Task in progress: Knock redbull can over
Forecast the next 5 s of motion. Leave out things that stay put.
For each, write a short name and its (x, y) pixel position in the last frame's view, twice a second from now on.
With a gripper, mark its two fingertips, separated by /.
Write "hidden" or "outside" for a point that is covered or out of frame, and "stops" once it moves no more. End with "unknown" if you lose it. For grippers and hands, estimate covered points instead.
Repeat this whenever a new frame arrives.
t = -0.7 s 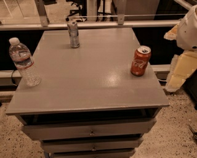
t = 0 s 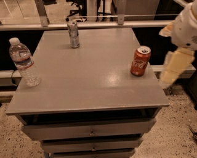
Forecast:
robot gripper with yellow fingers: (163, 85)/(160, 33) (145, 75)/(145, 29) (126, 64)/(129, 24) (109, 56)/(114, 21) (94, 52)/(103, 20) (80, 48)/(91, 19) (70, 44)/(82, 18) (63, 41)/(75, 18) (60, 40)/(72, 19) (62, 36)/(71, 23) (66, 31)/(71, 25)

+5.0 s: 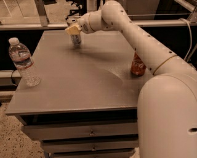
silver and blue Red Bull can: (74, 31) (84, 31) (93, 34) (100, 40) (100, 46) (96, 51) (92, 57) (89, 63) stops
robot gripper with yellow fingers: (66, 31)/(71, 25) (77, 32)/(81, 25) (86, 37)/(90, 28) (93, 44)/(96, 34) (94, 52)/(96, 41) (90, 58)/(92, 46) (87, 64)/(87, 52) (85, 72)/(82, 52) (89, 75)/(83, 45) (95, 70)/(92, 37) (111, 59)/(114, 25)

